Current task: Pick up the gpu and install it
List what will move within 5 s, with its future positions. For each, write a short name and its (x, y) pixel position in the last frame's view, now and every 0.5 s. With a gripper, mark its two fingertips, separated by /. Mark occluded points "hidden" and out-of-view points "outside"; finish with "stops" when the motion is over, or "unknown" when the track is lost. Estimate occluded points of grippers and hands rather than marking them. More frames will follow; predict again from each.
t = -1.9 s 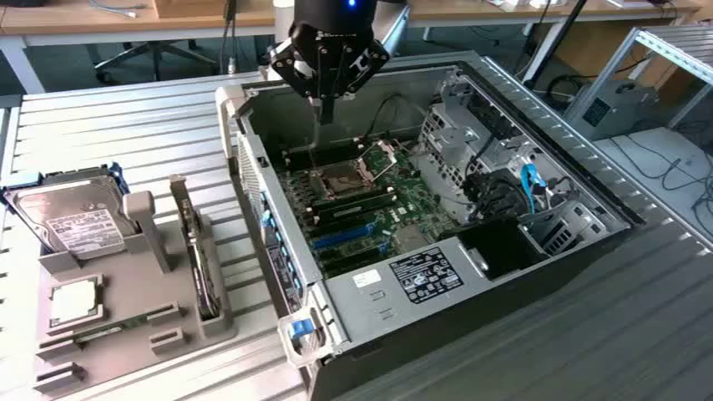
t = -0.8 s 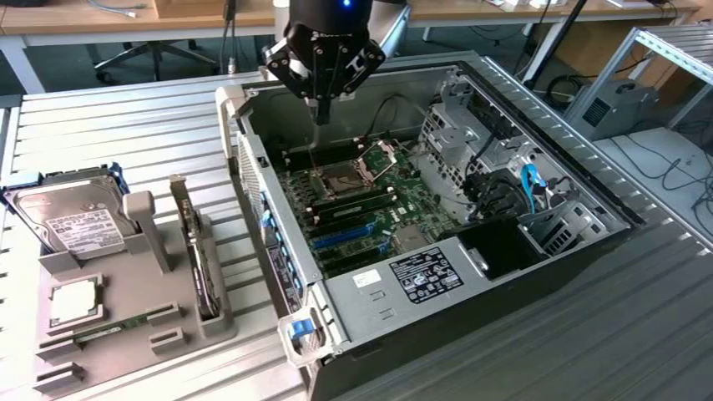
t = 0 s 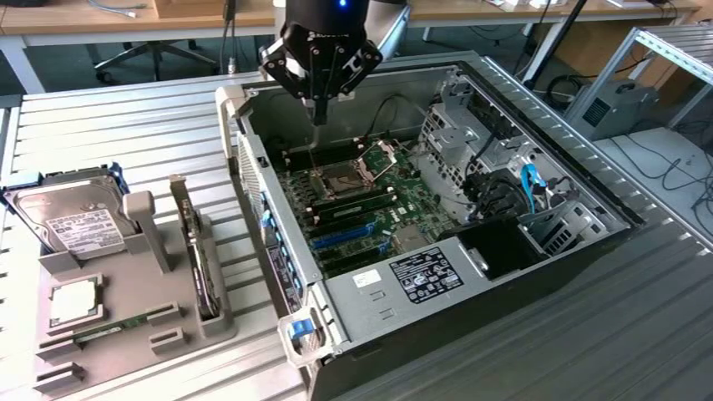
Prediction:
gripper: (319, 119)/(318, 119) (317, 119)/(317, 120) (315, 120)/(314, 120) (314, 120)/(313, 120) (312, 120)/(312, 120) (311, 121)/(310, 121) (309, 121)/(309, 121) (308, 121)/(307, 121) stops

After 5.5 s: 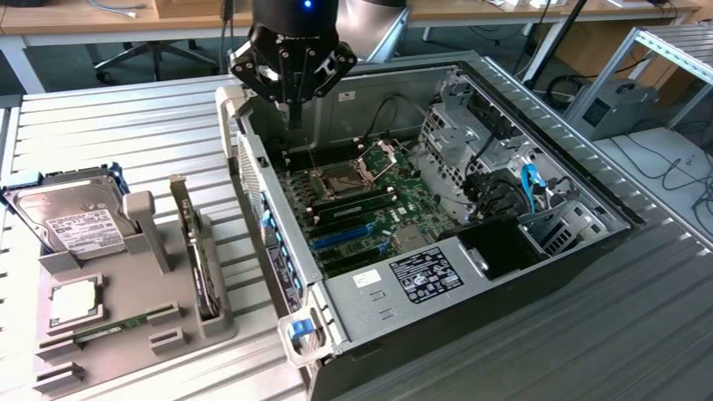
gripper: (297, 123)/(296, 123) (288, 125)/(287, 125) (283, 125)/(283, 126) (281, 126)/(281, 126) (280, 126)/(279, 126) (278, 126)/(278, 126) (277, 127)/(276, 127) (275, 127)/(274, 127) stops

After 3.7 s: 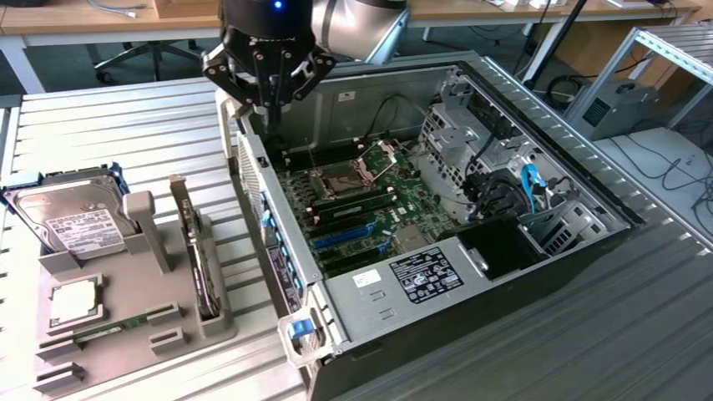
gripper: (274, 127)/(274, 127) (273, 127)/(272, 127) (270, 128)/(270, 128) (269, 128)/(268, 128) (267, 128)/(267, 128) (265, 129)/(264, 129) (263, 129)/(262, 129) (261, 129)/(260, 130) (258, 130)/(257, 130) stops

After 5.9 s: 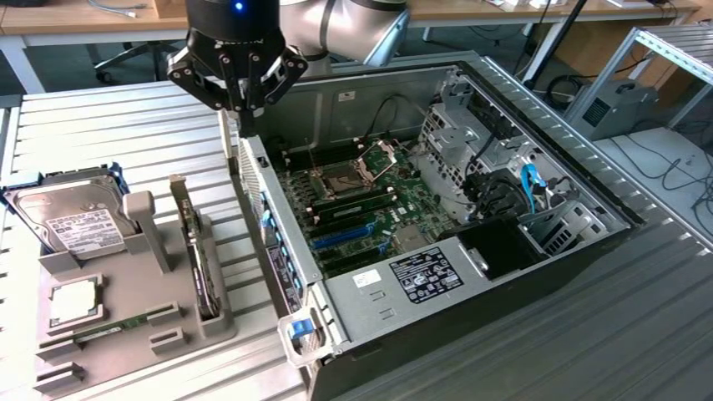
gripper: (249, 132)/(248, 132) (246, 132)/(246, 132) (244, 132)/(243, 133) (241, 133)/(241, 133) (239, 133)/(238, 133) (236, 134)/(236, 134) (233, 134)/(233, 134) (231, 135)/(231, 135) (229, 135)/(229, 135) (226, 136)/(226, 136) (223, 136)/(222, 136)

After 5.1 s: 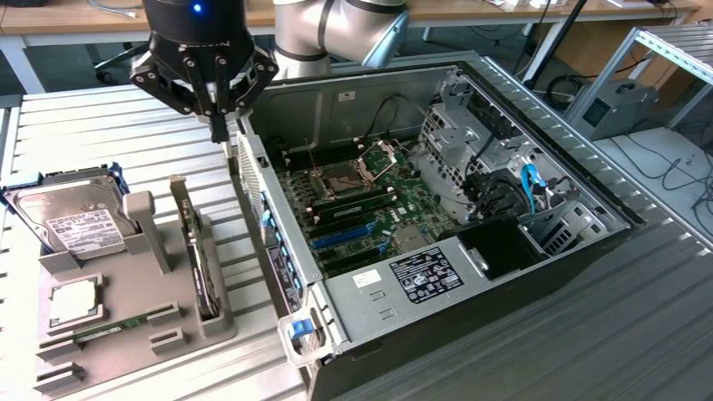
gripper: (222, 136)/(221, 136) (219, 137)/(218, 137) (216, 137)/(215, 138) (213, 138)/(213, 138) (210, 139)/(209, 139) (207, 139)/(206, 139) (203, 140)/(202, 140) (201, 140)/(200, 140) stops

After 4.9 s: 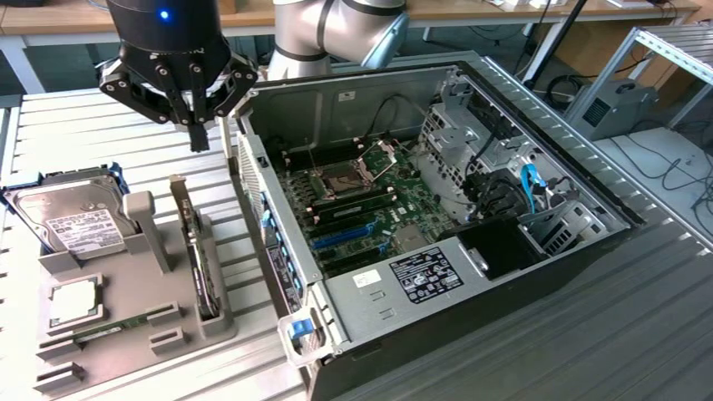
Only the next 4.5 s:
gripper: (202, 145)/(201, 145) (202, 148)/(201, 148) (202, 150)/(202, 150) (203, 152)/(202, 152) (203, 154)/(202, 154) (203, 155)/(202, 155) stops

